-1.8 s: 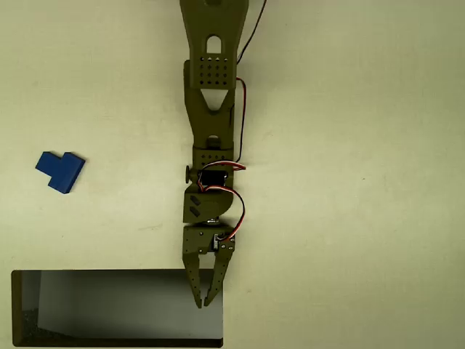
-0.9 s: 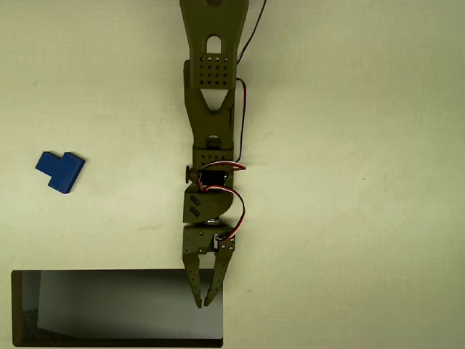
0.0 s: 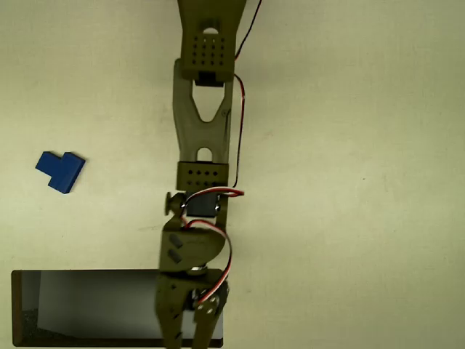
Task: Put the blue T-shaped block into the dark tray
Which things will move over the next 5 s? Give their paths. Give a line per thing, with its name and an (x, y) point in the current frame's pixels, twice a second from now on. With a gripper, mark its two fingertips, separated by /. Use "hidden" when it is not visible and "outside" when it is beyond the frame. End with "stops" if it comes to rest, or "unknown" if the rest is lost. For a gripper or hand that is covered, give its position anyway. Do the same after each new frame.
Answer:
blue T-shaped block: (62, 171) (62, 171) (62, 171) (76, 198) (90, 226) (102, 248) (103, 249) (110, 257) (117, 264) (121, 268) hidden
robot gripper: outside (118, 141)/(125, 143) (35, 129)/(40, 132) (66, 168)/(72, 171) (97, 208)/(103, 210) (130, 243)/(137, 244) (158, 258)/(166, 257) (135, 258)/(143, 257) (113, 258)/(119, 257) (115, 265)/(121, 264) (154, 283)/(161, 281)

